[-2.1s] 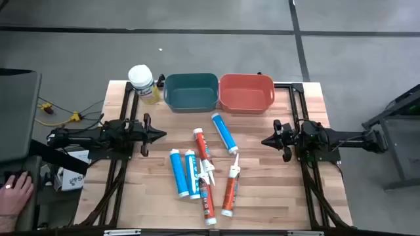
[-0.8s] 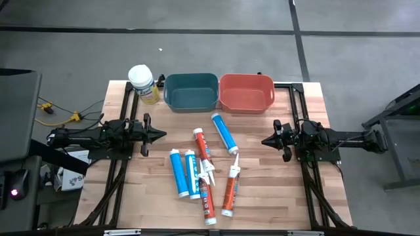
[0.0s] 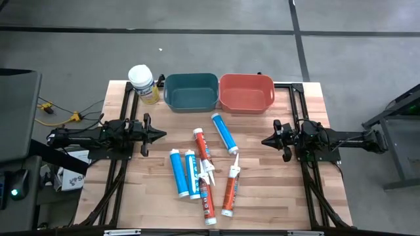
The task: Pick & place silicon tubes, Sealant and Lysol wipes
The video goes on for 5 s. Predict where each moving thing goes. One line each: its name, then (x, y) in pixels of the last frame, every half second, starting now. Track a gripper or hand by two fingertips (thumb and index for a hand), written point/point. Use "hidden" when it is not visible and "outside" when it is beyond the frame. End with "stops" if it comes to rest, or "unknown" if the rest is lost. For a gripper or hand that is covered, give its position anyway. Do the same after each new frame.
robot's left gripper: (166, 134)/(166, 134) (166, 134)/(166, 134) (166, 134)/(166, 134) (166, 131)/(166, 131) (165, 122)/(165, 122) (164, 129)/(164, 129) (163, 134)/(163, 134) (167, 146)/(167, 146) (183, 158)/(183, 158) (182, 161)/(187, 161) (175, 162)/(185, 160)

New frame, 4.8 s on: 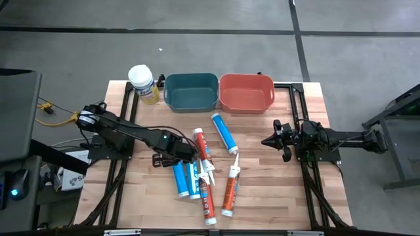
blue silicone tube: (178, 173) (178, 173) (178, 173) (178, 173) (178, 173) (177, 174) (178, 172) (178, 166) (179, 159) (178, 151) (172, 133)
red sealant tube with white nozzle: (204, 153) (204, 153) (204, 153) (204, 153) (204, 153) (207, 152) (210, 151) stops
robot's left gripper: (176, 163)/(185, 162) (174, 161)/(185, 160) (168, 165)/(179, 163) (169, 165)/(185, 162) (172, 167)/(187, 162) (171, 173)/(186, 169) (173, 172)/(181, 170) (174, 171)/(182, 171) (177, 163)/(185, 164) (179, 143)/(187, 146) (173, 122)/(181, 126)

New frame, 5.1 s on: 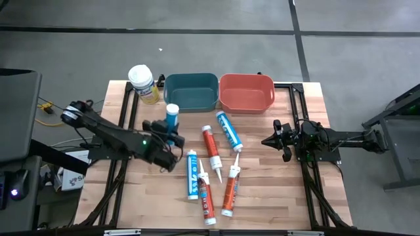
blue silicone tube: (171, 129) (161, 103) (171, 90) (182, 79) (183, 79) (186, 80) (188, 82) (190, 88) (192, 94) stops
hand on the left: outside outside outside outside (155, 228)/(163, 212) (159, 227)/(168, 210) (162, 226)/(172, 205) (164, 227)/(171, 203) (165, 229)/(170, 205) outside outside
hand on the right: outside outside outside outside (179, 227)/(175, 212) (186, 222)/(182, 208) (192, 218)/(188, 205) (195, 221)/(189, 208) (195, 224)/(188, 211) outside outside
robot's left gripper: (171, 117)/(179, 121) (161, 93)/(170, 97) (173, 83)/(177, 90) (184, 71)/(186, 79) (187, 71)/(188, 79) (191, 76)/(191, 83) (192, 80)/(192, 88) (193, 78)/(193, 90) (191, 78)/(192, 88) (190, 91)/(190, 92) (190, 113)/(190, 113)

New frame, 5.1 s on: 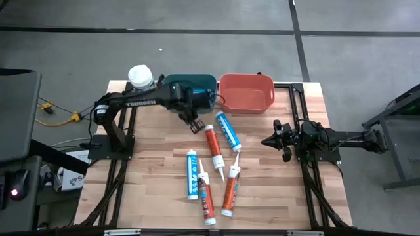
robot's left gripper: (192, 118)/(192, 118) (194, 141)/(194, 141) (196, 158)/(196, 158) (195, 163)/(197, 164) (189, 168)/(201, 169) (186, 167)/(198, 168) (186, 165)/(198, 166) (187, 171)/(198, 172) (187, 174)/(196, 175) stops

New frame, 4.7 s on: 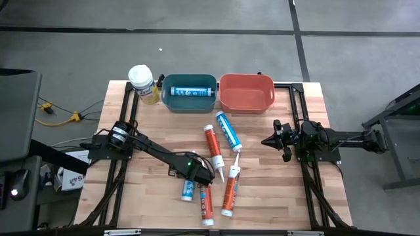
blue silicone tube: (190, 176) (189, 173) (188, 167) (190, 157) (191, 153) (194, 155) (193, 147) (190, 131) (187, 113) (186, 100) (187, 89)
robot's left gripper: (188, 174)/(195, 176) (188, 172)/(196, 174) (189, 162)/(196, 165) (190, 149)/(197, 153) (194, 151)/(199, 155) (197, 150)/(201, 157) (199, 137)/(203, 145) (197, 121)/(200, 129) (193, 103)/(197, 111) (189, 82)/(193, 90) (189, 74)/(191, 83)

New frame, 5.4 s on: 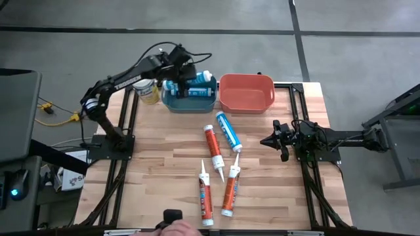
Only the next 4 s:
blue silicone tube: (187, 81) (188, 84) (188, 88) (189, 91) (189, 93) (190, 99) (191, 102) (191, 102) hidden
hand on the left: (153, 235)/(160, 229) (157, 235)/(164, 226) (161, 234)/(168, 223) (164, 233)/(171, 220) (165, 233)/(172, 219) (166, 235)/(173, 223) outside outside outside
hand on the right: (168, 235)/(163, 229) (179, 233)/(173, 224) (189, 232)/(182, 219) (198, 230)/(190, 215) (198, 232)/(192, 218) (199, 234)/(193, 224) outside outside outside
robot's left gripper: (190, 77)/(191, 85) (188, 82)/(188, 90) (190, 85)/(190, 93) (191, 88)/(191, 95) (193, 87)/(192, 97) (193, 87)/(193, 96) (194, 97)/(194, 98) (207, 111)/(207, 112) (219, 118)/(219, 118)

